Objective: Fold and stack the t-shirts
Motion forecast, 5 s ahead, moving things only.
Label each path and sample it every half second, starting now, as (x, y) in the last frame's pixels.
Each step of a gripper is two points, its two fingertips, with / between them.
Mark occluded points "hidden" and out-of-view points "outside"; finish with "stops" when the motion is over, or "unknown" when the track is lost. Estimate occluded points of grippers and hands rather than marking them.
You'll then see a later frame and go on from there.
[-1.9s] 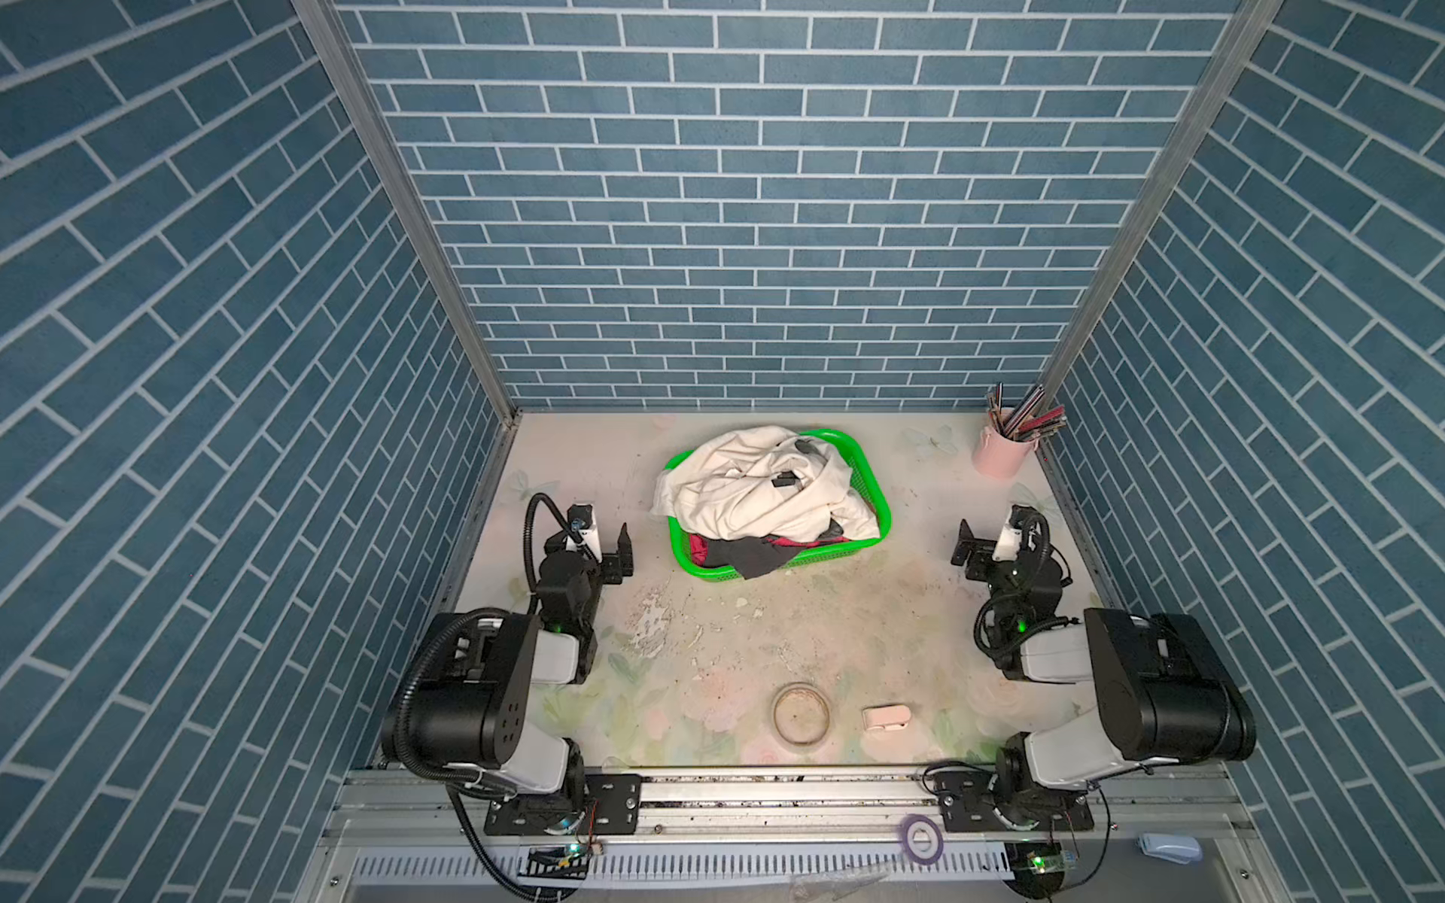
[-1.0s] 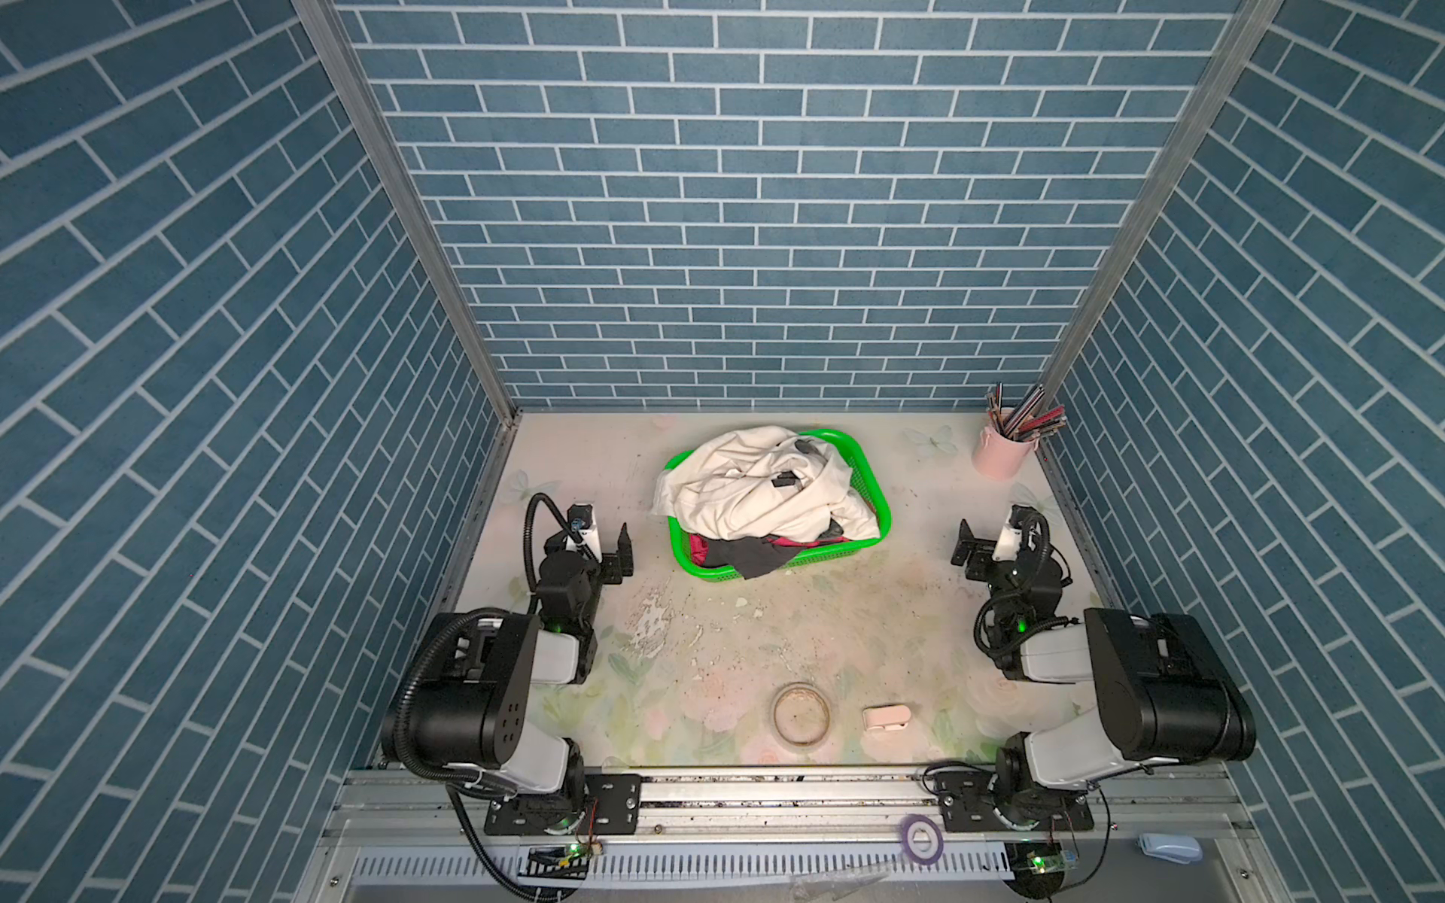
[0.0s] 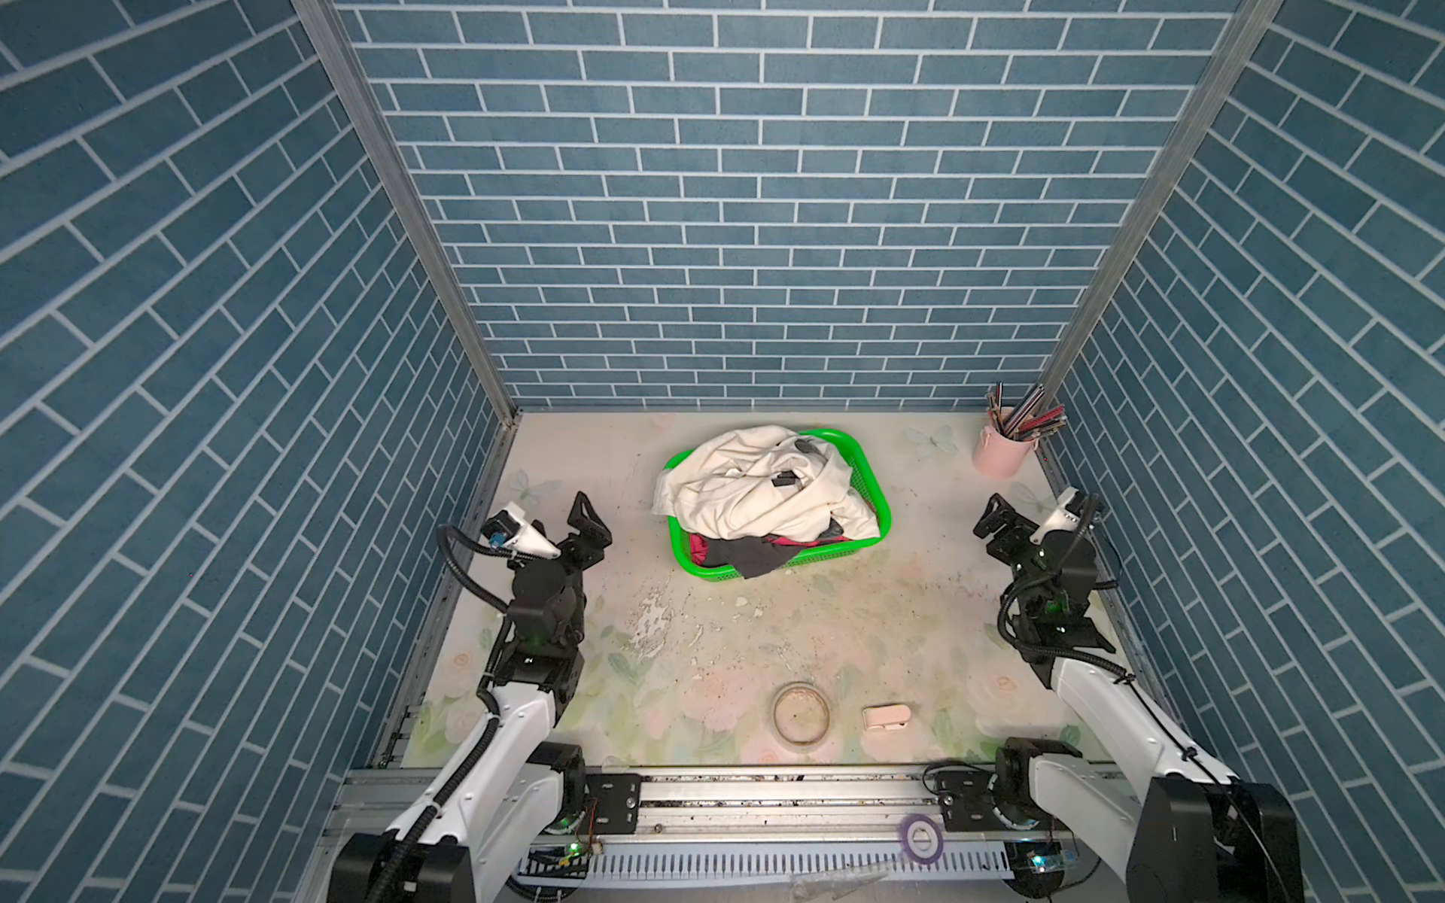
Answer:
green plastic basket: (779, 503) (779, 503) (779, 503) (813, 508) (847, 513) (860, 516) (893, 532) (983, 551) (1040, 562) (1052, 563) (1055, 562)
white t-shirt: (763, 485) (763, 485) (763, 485) (801, 489) (838, 493) (855, 496) (890, 503) (987, 523) (1051, 538) (1064, 542) (1064, 542)
dark grey t-shirt: (759, 542) (759, 542) (759, 542) (784, 546) (809, 549) (822, 554) (853, 561) (937, 556) (985, 548) (990, 544) (994, 539)
red t-shirt: (763, 528) (763, 528) (763, 528) (799, 531) (835, 534) (852, 536) (887, 552) (982, 574) (1039, 585) stops
robot's left gripper: (544, 521)/(585, 496) (643, 536)/(682, 521) (649, 547)/(687, 532) (672, 549)/(710, 536) (682, 526)/(719, 514) (673, 546)/(705, 532) (678, 553)/(708, 540) (716, 553)/(747, 544) (733, 541)/(765, 534) (738, 544)/(771, 538) (754, 534)/(789, 531)
robot's right gripper: (995, 496)/(1040, 525) (897, 520)/(938, 538) (870, 506)/(892, 509) (921, 552)/(928, 555) (891, 496)/(944, 501) (813, 583)/(845, 555) (827, 571)/(834, 564) (913, 545)/(919, 542) (949, 548)/(956, 546) (968, 544)/(975, 543) (929, 531)/(963, 522)

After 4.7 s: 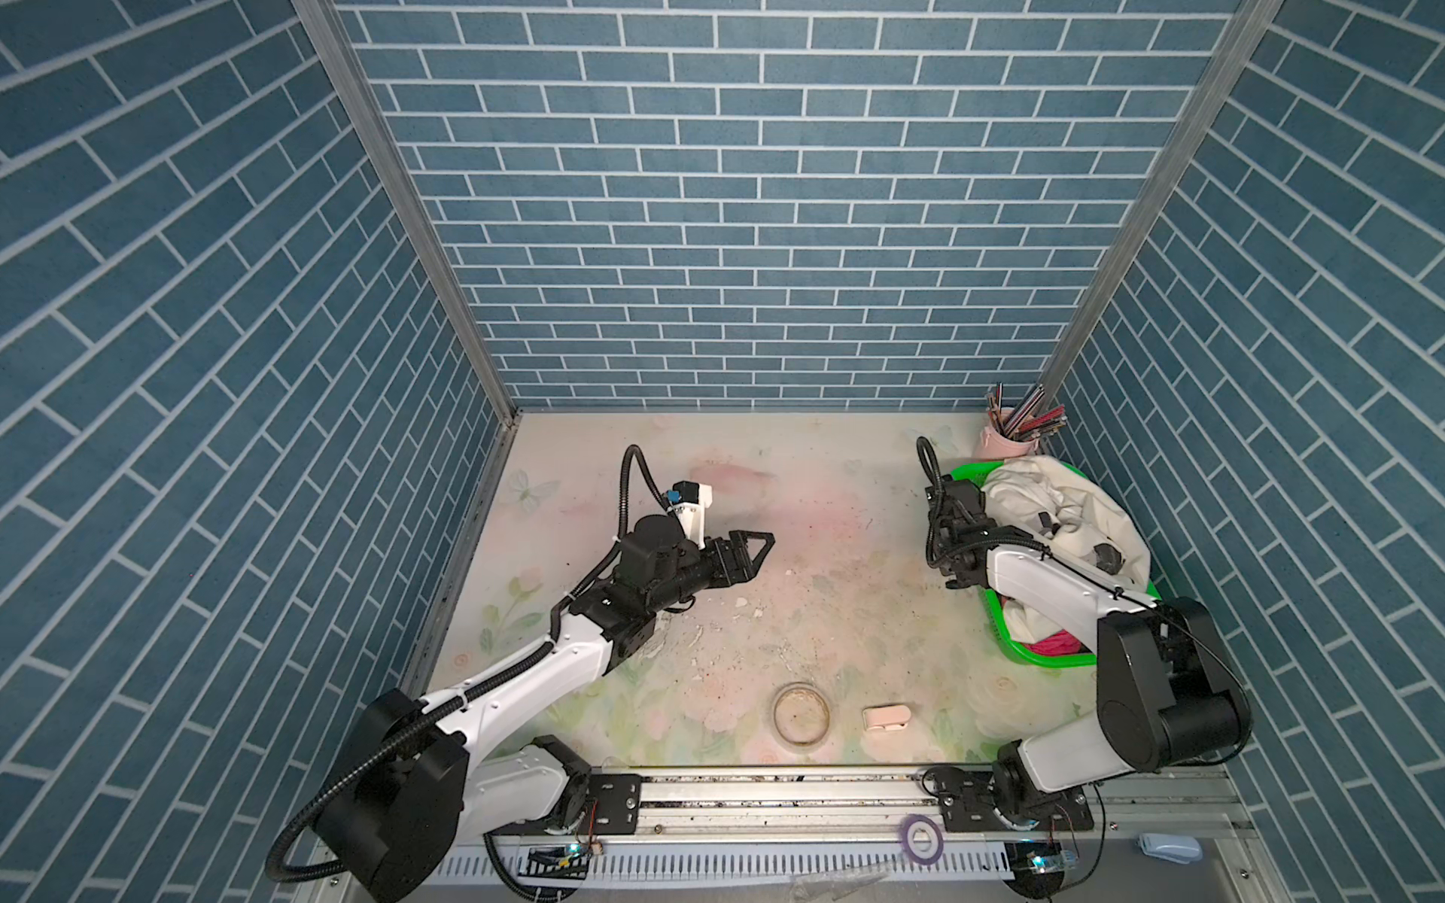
white t-shirt: (1066, 542) (1062, 543) (1059, 543) (1052, 542) (931, 530) (804, 517) (774, 553) (774, 553) (776, 545) (796, 499) (820, 429)
dark grey t-shirt: (991, 542) (995, 538) (999, 534) (1002, 531) (1007, 529) (1013, 526) stops
robot's left gripper: (741, 544)/(774, 538) (783, 524)/(821, 528) (833, 542)/(876, 557) (835, 548)/(878, 563) (778, 479)/(825, 488) (641, 438)/(689, 431) (676, 505)/(718, 496) (688, 528)/(726, 518) (693, 530)/(730, 519) (725, 513)/(760, 506) (741, 508)/(776, 508)
robot's right gripper: (966, 543)/(974, 541) (934, 486)/(988, 483) (1022, 515)/(1076, 537) (1048, 527)/(1050, 528) (984, 340)/(987, 340) (853, 380)/(873, 381) (822, 497)/(863, 497) (822, 580)/(855, 580) (836, 553)/(836, 553) (864, 340)/(864, 340) (875, 247)/(876, 247)

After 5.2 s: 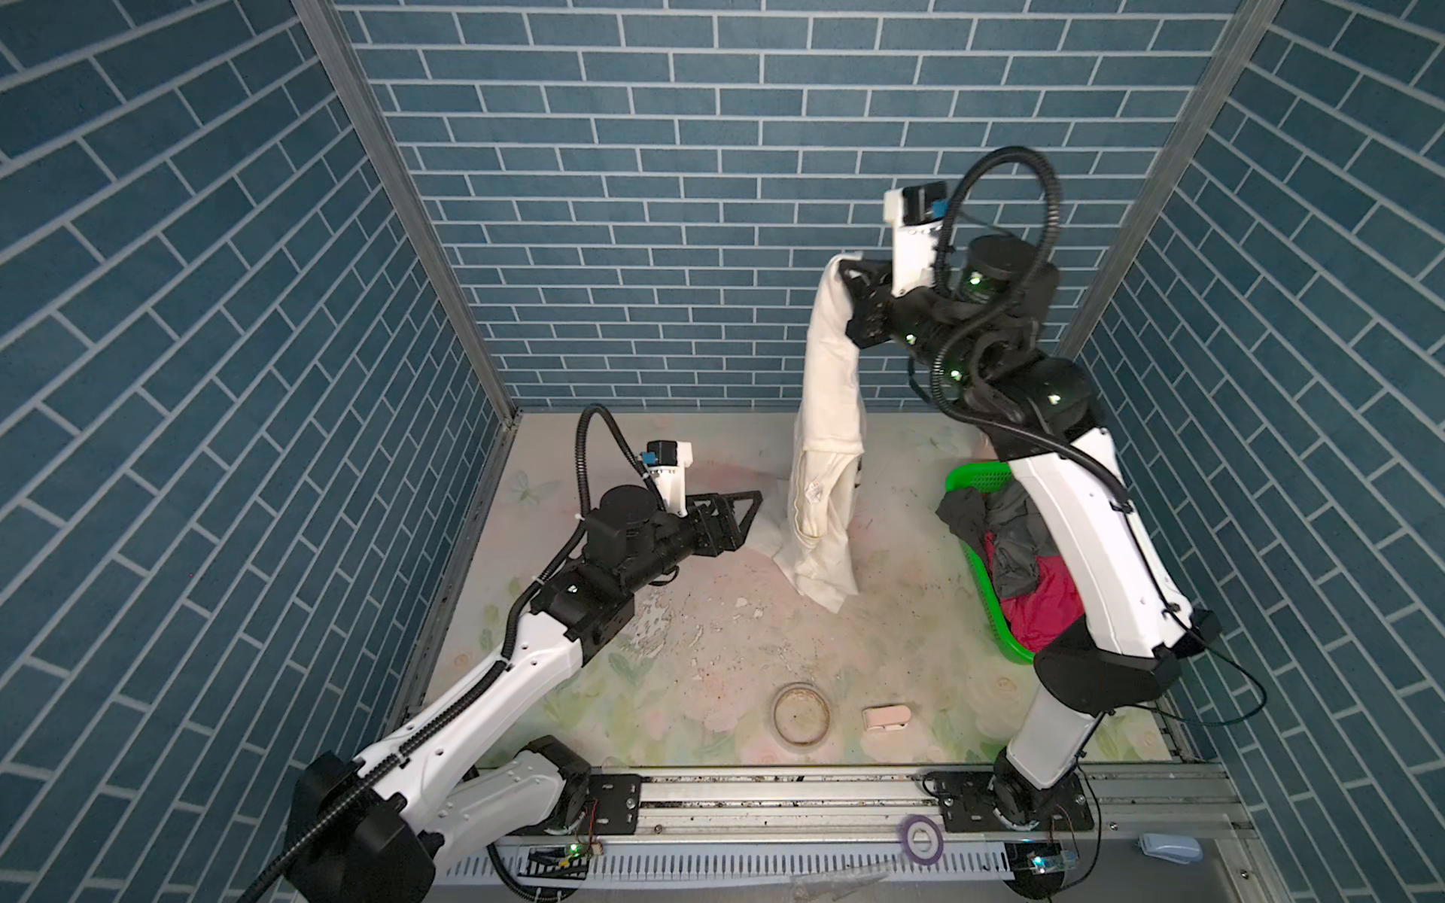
white t-shirt: (826, 447) (788, 533) (788, 529) (788, 528) (790, 528) (797, 526) (773, 517) (754, 518) (732, 479) (698, 484) (695, 518)
robot's left gripper: (722, 496)/(759, 495) (621, 506)/(656, 487) (689, 545)/(717, 525) (729, 586)/(757, 560) (737, 566)/(758, 546) (728, 516)/(728, 515) (677, 431)/(677, 431) (643, 433)/(644, 433) (604, 420)/(604, 420) (500, 348)/(500, 348) (535, 436)/(535, 436)
robot's right gripper: (834, 267)/(834, 267) (724, 510)/(725, 510) (763, 503)/(797, 495) (821, 525)/(862, 521) (831, 531)/(875, 529) (842, 532)/(887, 533) (827, 516)/(871, 516) (817, 550)/(850, 547) (831, 467)/(832, 467) (847, 470)/(866, 463) (823, 552)/(864, 545)

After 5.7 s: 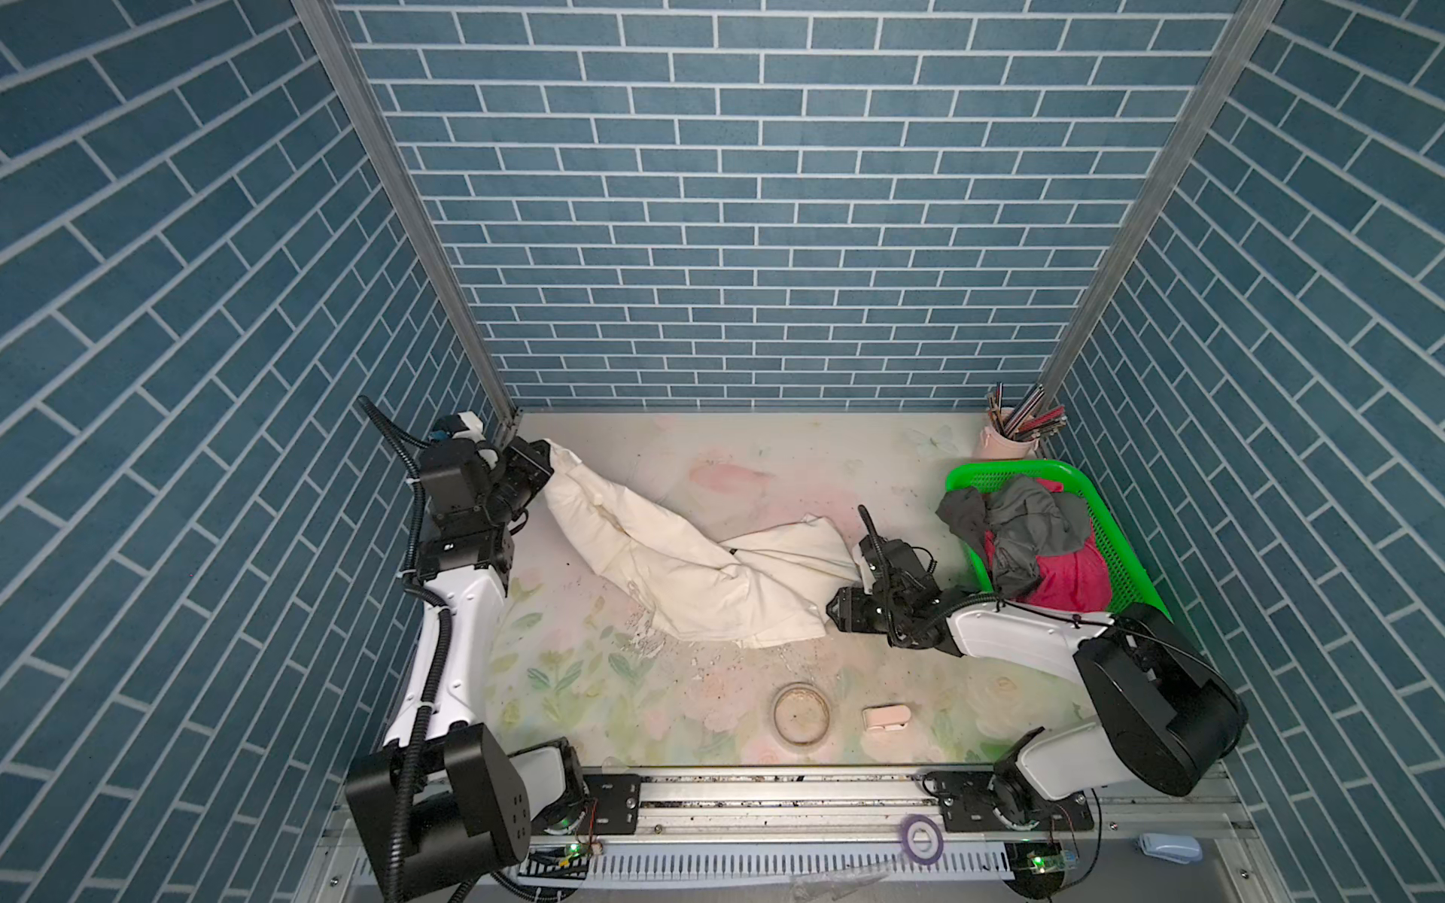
white t-shirt: (693, 564) (694, 553) (715, 497) (722, 542) (721, 541) (720, 540) (720, 540) (718, 540) (713, 511) (706, 476) (700, 440)
robot's left gripper: (548, 443)/(548, 443) (553, 433)/(553, 433) (474, 366)/(474, 366) (541, 462)/(541, 462) (576, 460)/(576, 460) (604, 462)/(604, 462) (609, 462)/(609, 462) (608, 460)/(608, 460) (560, 405)/(560, 405) (453, 273)/(453, 273) (378, 159)/(378, 159)
robot's right gripper: (828, 609)/(853, 612) (839, 505)/(839, 505) (925, 449)/(925, 449) (879, 496)/(879, 496) (857, 485)/(893, 493) (811, 604)/(847, 617) (794, 579)/(818, 600) (838, 571)/(839, 572) (872, 443)/(873, 444) (996, 327)/(997, 327) (1023, 260)/(1024, 260)

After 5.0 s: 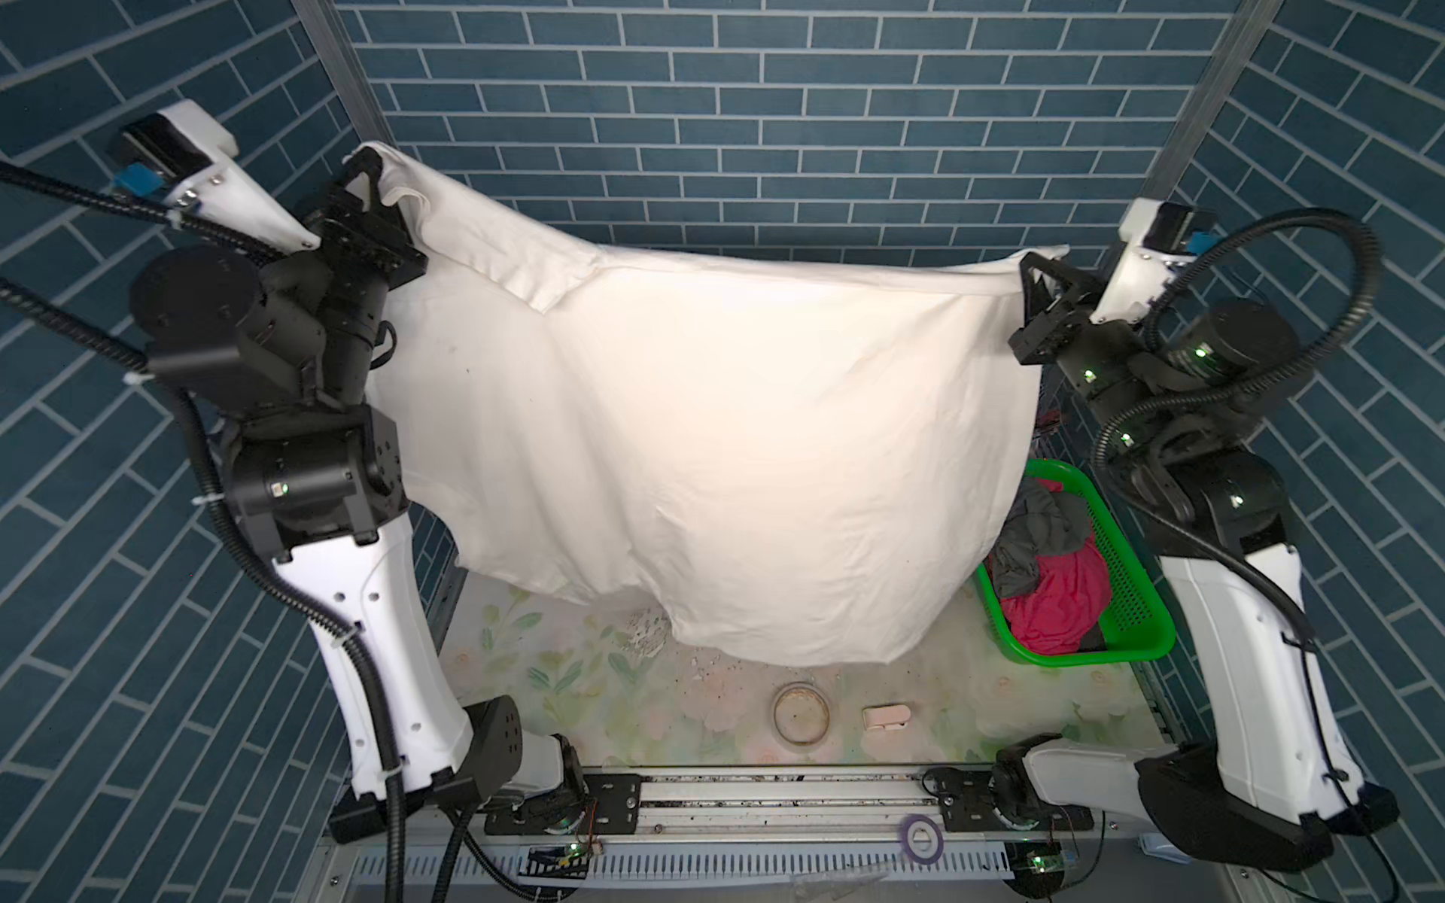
white t-shirt: (700, 440) (722, 522) (736, 545) stops
robot's left gripper: (378, 159)/(378, 159) (578, 371)/(578, 371) (622, 374)/(622, 374) (634, 403)/(634, 403) (643, 419)/(643, 419) (623, 416)/(624, 416) (628, 436)/(628, 435) (619, 446)/(637, 426) (644, 455)/(663, 438) (630, 446)/(649, 435) (625, 446)/(645, 436)
robot's right gripper: (1023, 260)/(1024, 260) (894, 413)/(894, 413) (881, 424)/(882, 424) (884, 427)/(884, 427) (881, 431)/(882, 431) (878, 447)/(878, 447) (872, 444)/(880, 448) (866, 437)/(876, 442) stops

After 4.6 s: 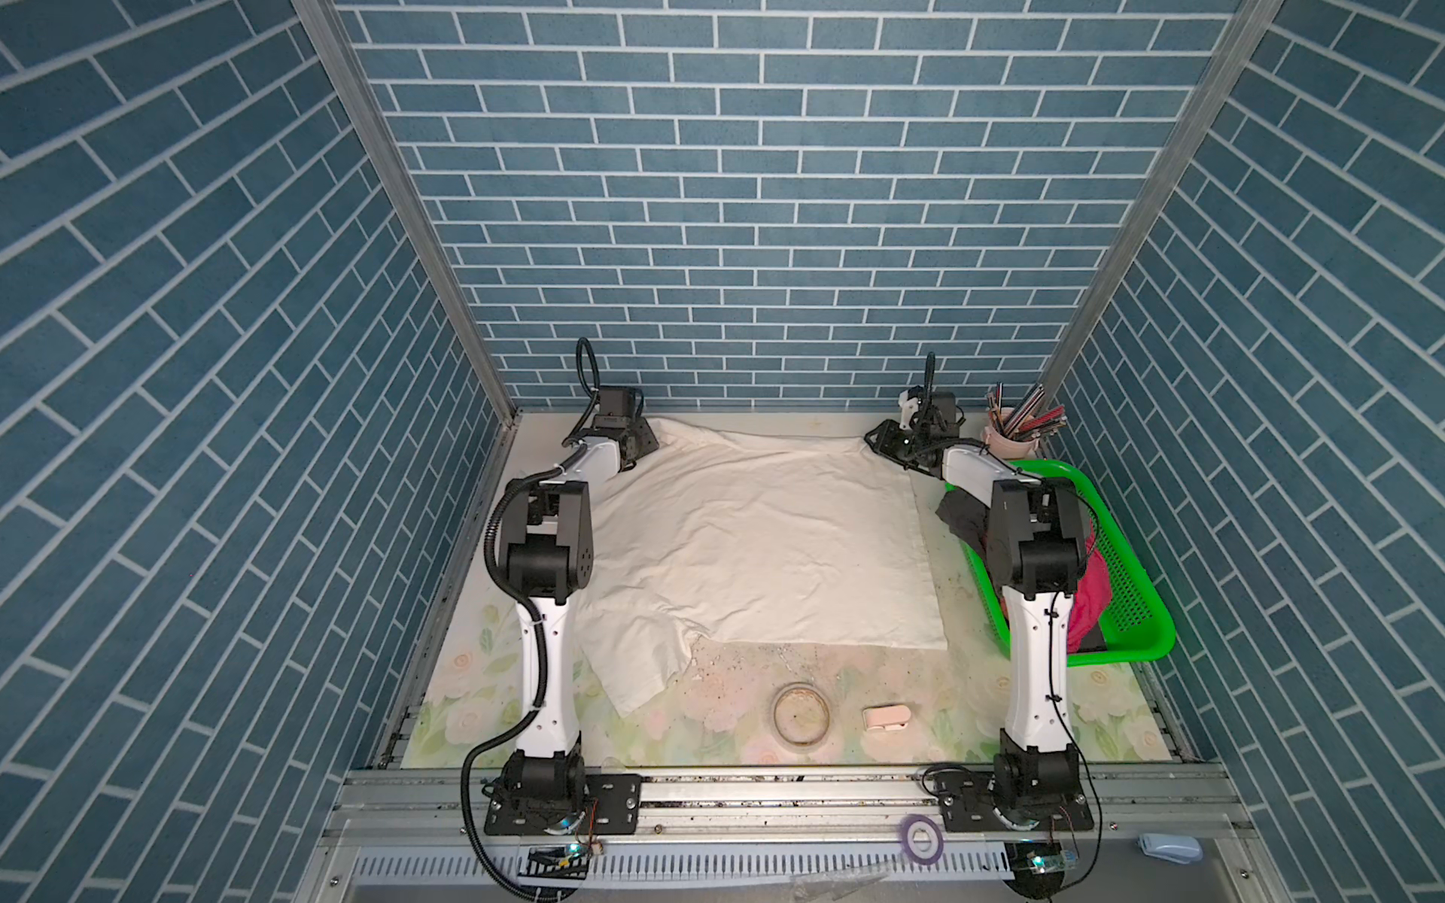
robot's left gripper: (629, 446)/(649, 436) (628, 445)/(643, 438) (641, 437)/(641, 437) (613, 387)/(613, 386) (627, 442)/(628, 441) (625, 454)/(626, 454) (631, 505)/(631, 505) (618, 504)/(618, 503) stops
robot's right gripper: (863, 435)/(874, 441) (863, 434)/(873, 440) (867, 436)/(869, 437) (871, 430)/(871, 430) (880, 434)/(880, 434) (894, 456)/(894, 456) (899, 498)/(899, 498) (887, 512)/(888, 512) (886, 521)/(901, 524) (882, 505)/(915, 511) (855, 490)/(888, 510)

